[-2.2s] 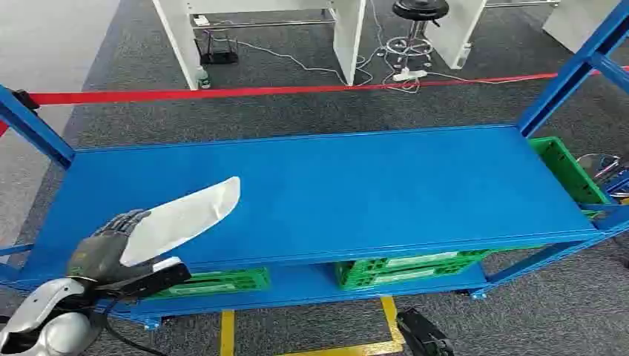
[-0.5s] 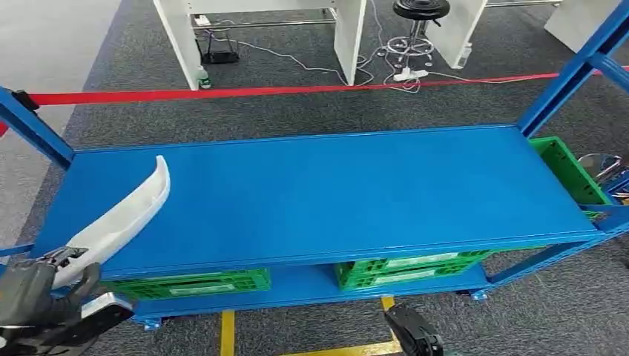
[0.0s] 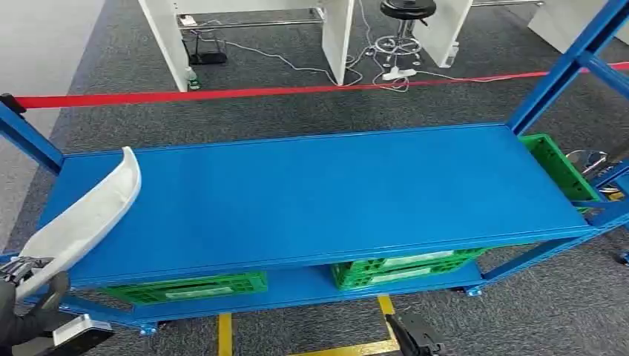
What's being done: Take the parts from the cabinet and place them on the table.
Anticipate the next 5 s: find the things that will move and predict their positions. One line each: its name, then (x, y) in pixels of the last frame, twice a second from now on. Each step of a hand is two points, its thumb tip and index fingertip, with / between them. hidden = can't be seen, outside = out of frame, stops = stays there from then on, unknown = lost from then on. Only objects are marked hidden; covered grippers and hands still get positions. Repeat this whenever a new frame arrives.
white curved plastic part: (81, 224) (95, 218) (114, 210) (110, 209) (106, 208) (114, 219) (114, 212) (114, 210) (115, 209) (116, 208) (123, 208)
left robot hand: (62, 276)/(51, 260) (74, 271)/(63, 256) (90, 265)/(79, 250) (88, 262)/(74, 247) (85, 259)/(69, 244) (86, 264)/(69, 249) (89, 257)/(71, 243) (92, 254)/(75, 240) (92, 253)/(75, 239) (92, 252)/(75, 238) (96, 250)/(79, 236)

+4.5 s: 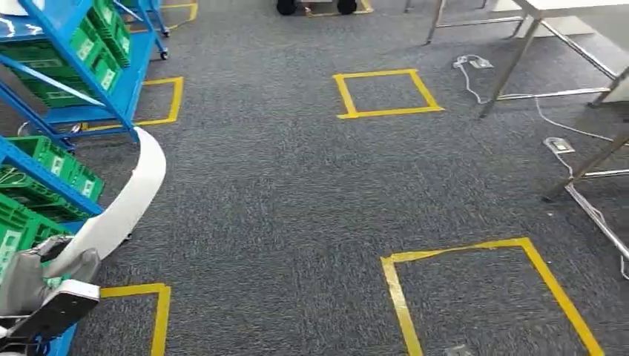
white curved plastic part: (116, 208) (123, 208) (130, 207) (142, 203) (161, 198) (165, 197) (170, 198) (175, 200) (181, 201) stops
left robot hand: (92, 252)/(75, 238) (96, 250)/(79, 236) (99, 249)/(84, 234) (110, 243)/(96, 228) (131, 237)/(119, 221) (136, 236)/(124, 220) (141, 236)/(128, 221) (145, 237)/(133, 221) stops

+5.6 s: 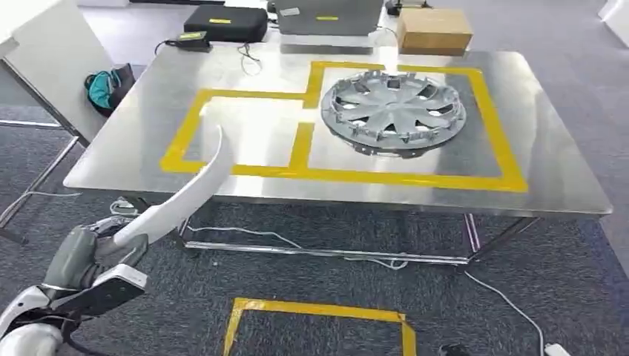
white curved plastic part: (179, 200) (165, 192) (150, 188) (143, 195) (136, 203) (124, 216) (123, 220) (120, 216) (119, 202) (138, 180) (145, 166)
left robot hand: (143, 237)/(129, 220) (131, 232)/(115, 215) (121, 225)/(107, 209) (118, 228)/(106, 212) (116, 234)/(105, 218) (110, 247)/(98, 224) (97, 264)/(83, 223) (87, 270)/(68, 224) (64, 271)/(40, 233) (27, 283)/(5, 240) outside

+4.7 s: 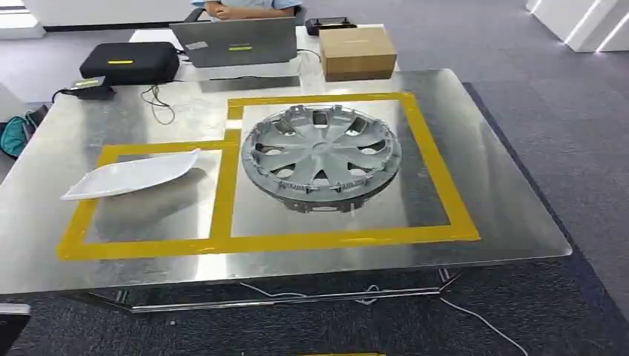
white curved plastic part: (134, 175) (153, 160) (159, 144) (172, 118) (187, 99) (191, 82) (203, 77) (251, 65) (305, 61) (380, 61) (460, 67)

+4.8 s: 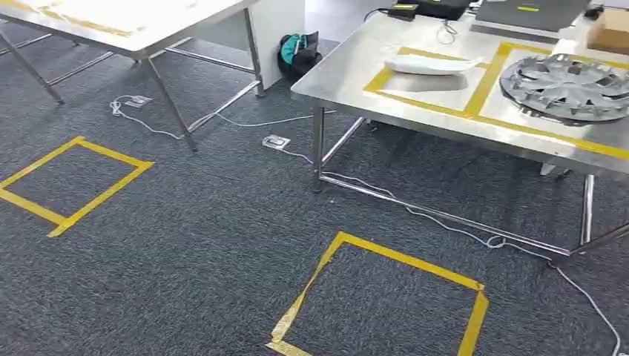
white curved plastic part: (431, 65) (502, 70) (586, 94) hidden hidden hidden hidden hidden hidden hidden hidden

